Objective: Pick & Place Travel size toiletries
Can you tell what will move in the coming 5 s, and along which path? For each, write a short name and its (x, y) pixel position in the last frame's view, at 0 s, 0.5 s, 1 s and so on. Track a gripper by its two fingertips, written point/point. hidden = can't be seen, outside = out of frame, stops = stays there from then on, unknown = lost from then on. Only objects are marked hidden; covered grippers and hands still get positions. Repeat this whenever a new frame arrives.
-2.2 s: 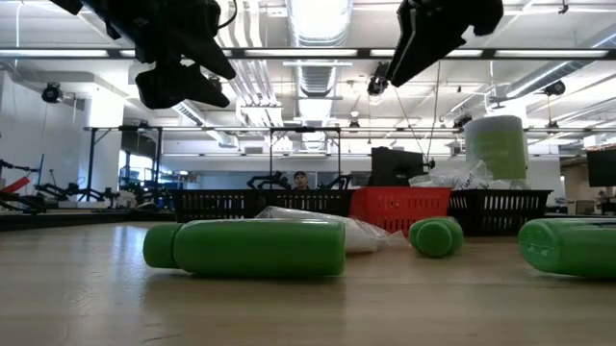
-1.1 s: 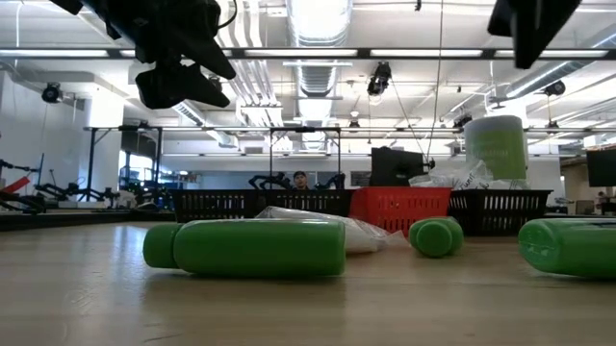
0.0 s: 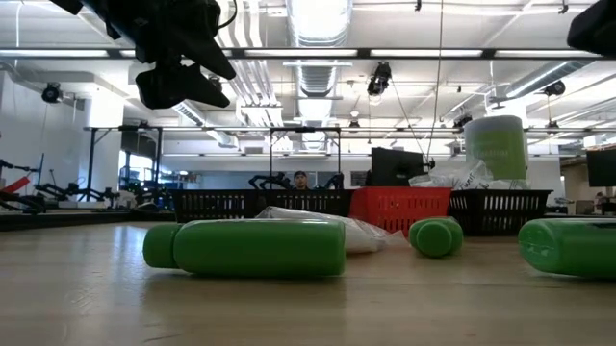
robot's right gripper: outside (519, 62)/(535, 116) outside/(555, 142) outside/(590, 173) outside/(560, 174) outside/(614, 143) outside outside/(613, 189) outside/(605, 239) outside outside

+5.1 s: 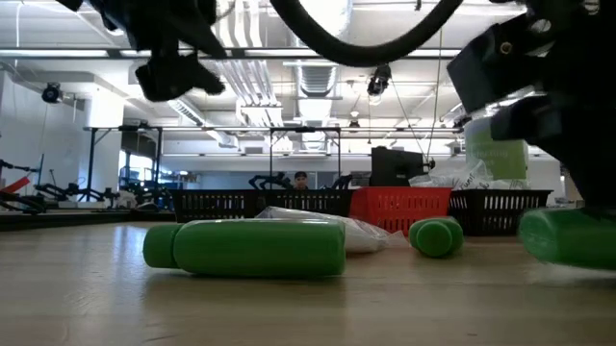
green bottle: (589, 239) (450, 128) (327, 131) (317, 146) (309, 167) (310, 182) (324, 193) stops
robot's left gripper: (221, 87)/(223, 57) (176, 19)/outside (166, 53)/(167, 27) (174, 38)/(172, 6) (187, 5)/outside (191, 10)/outside (189, 5)/outside (189, 5)/outside (195, 14)/outside (203, 12)/outside (204, 11)/outside
robot's right gripper: outside (469, 144)/(449, 140) (338, 140)/(326, 131) (325, 151)/(314, 143) (328, 181)/(315, 174) (321, 184)/(306, 173) (327, 190)/(307, 175) (330, 168)/(308, 146) (336, 122)/(360, 130) (332, 167)/(358, 175) (318, 172)/(342, 181)

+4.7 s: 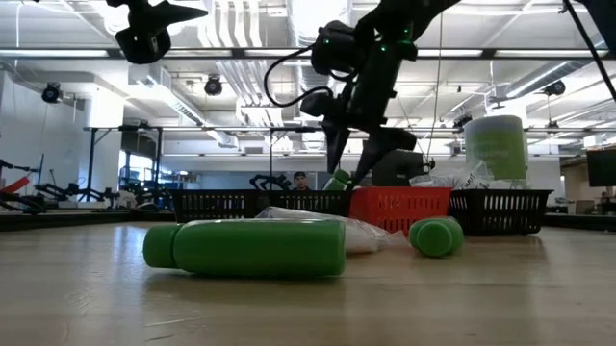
green bottle: (327, 192) (325, 192) (321, 186) (316, 179) (315, 178) (317, 179) (324, 180) hidden hidden hidden hidden
robot's right gripper: (331, 172)/(355, 180) (316, 182)/(341, 192) (312, 176)/(331, 184) (317, 185)/(327, 189) (312, 149)/(316, 153) (323, 169)/(325, 173) (327, 165)/(328, 169) (325, 169)/(326, 173) (316, 167)/(322, 166) (431, 149)/(418, 154) (463, 174)/(438, 175)

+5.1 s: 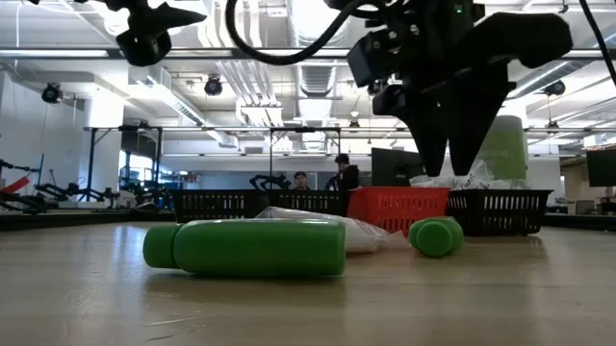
green bottle: (436, 236) (436, 236) (436, 236) (436, 236) (443, 234) (431, 220) (331, 164) hidden hidden hidden hidden
white item in clear plastic wrapper: (330, 231) (330, 231) (330, 231) (330, 231) (324, 230) (316, 230) stops
robot's right gripper: (459, 174)/(436, 175) (483, 169)/(455, 171) (459, 182)/(416, 180) (463, 206)/(403, 198) (471, 240)/(411, 227) (476, 224)/(454, 223) (324, 119)/(339, 132) (281, 164)/(298, 177) (283, 169)/(307, 185) (292, 130)/(320, 151) (356, 137)/(372, 158)

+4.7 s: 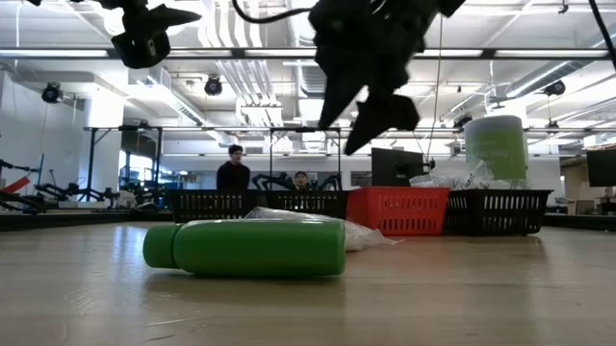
green bottle: (245, 248) (245, 248) (245, 248) (245, 248) (245, 248) (245, 248) (245, 248) (259, 245) (327, 224) (366, 157) (344, 122)
robot's right gripper: (321, 129)/(344, 152) (356, 130)/(369, 153) (368, 95)/(374, 133) (333, 49)/(338, 94) (272, 105)/(279, 147) (274, 225)/(279, 214) (273, 271)/(284, 254) (291, 276)/(300, 267) (358, 243)/(364, 233) (367, 157)/(390, 160) (343, 100)/(364, 115)

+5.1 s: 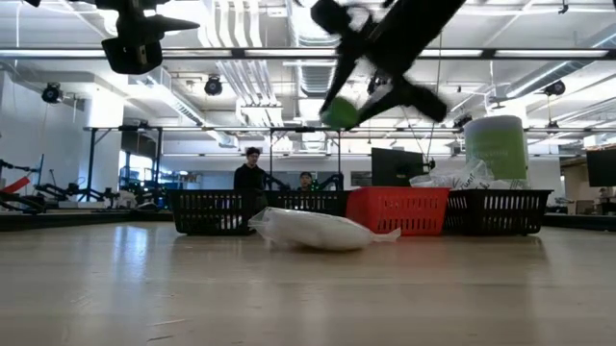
green bottle: (340, 114) (332, 139) hidden hidden hidden hidden hidden hidden hidden hidden hidden
robot's left gripper: (196, 22)/outside (196, 22)/outside (195, 24)/outside (195, 24)/outside (195, 24)/outside (200, 31)/outside (202, 55)/(207, 18) (233, 118)/(232, 91) (243, 162)/(238, 151) (297, 184)/(297, 183) (272, 221)/(272, 221)
robot's right gripper: (327, 112)/(346, 127) (317, 139)/(335, 153) (299, 165)/(323, 180) (292, 139)/(325, 166) (361, 123)/(390, 151) (405, 178)/(436, 197) (441, 193)/(461, 206) (457, 201)/(501, 227) (500, 229)/(521, 245) (477, 234)/(493, 249) (402, 210)/(441, 253)

